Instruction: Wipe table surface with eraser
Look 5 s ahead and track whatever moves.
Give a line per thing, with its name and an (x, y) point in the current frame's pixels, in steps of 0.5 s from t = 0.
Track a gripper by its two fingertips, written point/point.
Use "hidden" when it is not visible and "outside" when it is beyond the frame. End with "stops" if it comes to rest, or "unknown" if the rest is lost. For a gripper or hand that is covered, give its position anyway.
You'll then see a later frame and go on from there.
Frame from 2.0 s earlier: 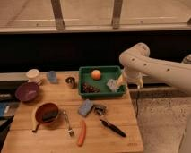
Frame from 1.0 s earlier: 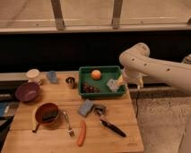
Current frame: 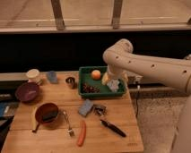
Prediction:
robot's right gripper: (104, 84)/(123, 80) (80, 86)/(99, 78) (73, 91)/(92, 81) (73, 94)/(91, 83) (56, 100)/(72, 86) (50, 107)/(64, 92) (46, 109)/(61, 94) (44, 111)/(58, 96) (43, 117)/(57, 102) (41, 121)/(56, 107) (43, 124)/(59, 110)

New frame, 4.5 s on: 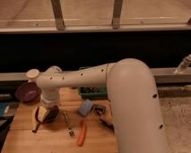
black eraser: (50, 116) (50, 116) (50, 115) (51, 113) (51, 112) (56, 103) (61, 95) (60, 93) (57, 93) (53, 94) (53, 93)
robot's right gripper: (41, 121)/(56, 107) (43, 124)/(59, 110) (47, 122)/(59, 113) (52, 117)/(54, 116) (53, 113)/(54, 112) (58, 105)/(59, 104) (65, 97)/(66, 97) (61, 95)/(62, 94) (61, 95)/(62, 95) (56, 96)/(56, 95) (54, 95)/(55, 95)

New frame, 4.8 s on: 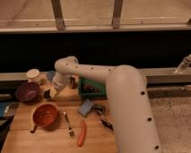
black eraser: (51, 94) (56, 92) (61, 91) (57, 91) (51, 90) (58, 96) (60, 93) (57, 91) (51, 94) (55, 95) (64, 92)
robot's right gripper: (54, 96)/(55, 95) (57, 94)/(57, 93) (64, 94)/(64, 93) (61, 91)/(62, 91) (54, 92)/(55, 92) (61, 100)/(61, 99) (67, 96)/(68, 95) (59, 92)/(59, 92) (51, 97)/(52, 96) (60, 100)/(61, 100) (66, 95)/(67, 94)

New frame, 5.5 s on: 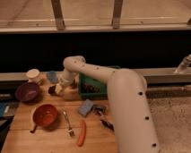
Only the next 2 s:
black eraser: (56, 90) (54, 96) (53, 100) (56, 95) (50, 93)
robot's right gripper: (58, 92)/(59, 92) (51, 98)/(52, 98) (59, 104)/(60, 104) (61, 97)/(62, 97) (52, 97)/(53, 97)

